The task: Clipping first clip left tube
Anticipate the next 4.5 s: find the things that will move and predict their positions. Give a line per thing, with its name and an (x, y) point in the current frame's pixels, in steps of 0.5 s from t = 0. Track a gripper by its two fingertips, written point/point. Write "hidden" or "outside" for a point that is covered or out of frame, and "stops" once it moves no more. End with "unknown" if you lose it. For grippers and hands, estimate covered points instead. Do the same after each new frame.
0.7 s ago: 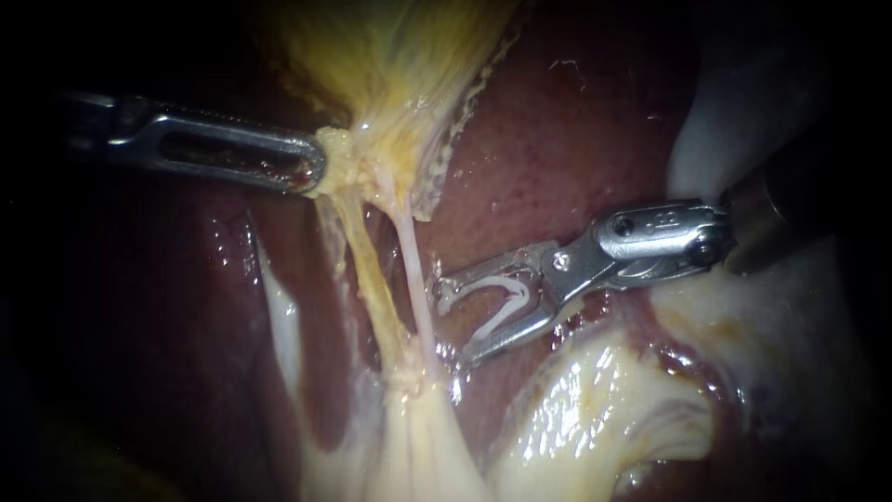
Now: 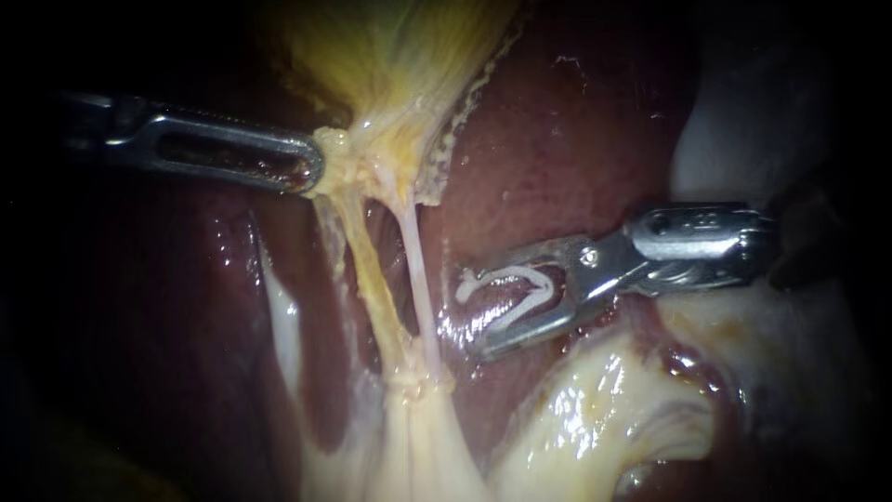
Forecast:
white surgical clip: (507, 296) (500, 287) (492, 278) (474, 291) (456, 304) (448, 311) (436, 309) (396, 327) (375, 345) (361, 362)
right gripper: (459, 275)/(477, 356) (452, 264)/(459, 344) (445, 252)/(442, 332) (428, 266)/(422, 345) (412, 279)/(402, 357) (406, 291)/(397, 364) (392, 292)/(388, 361) (352, 309)/(350, 373) (329, 336)/(326, 384) (312, 364)/(307, 392)

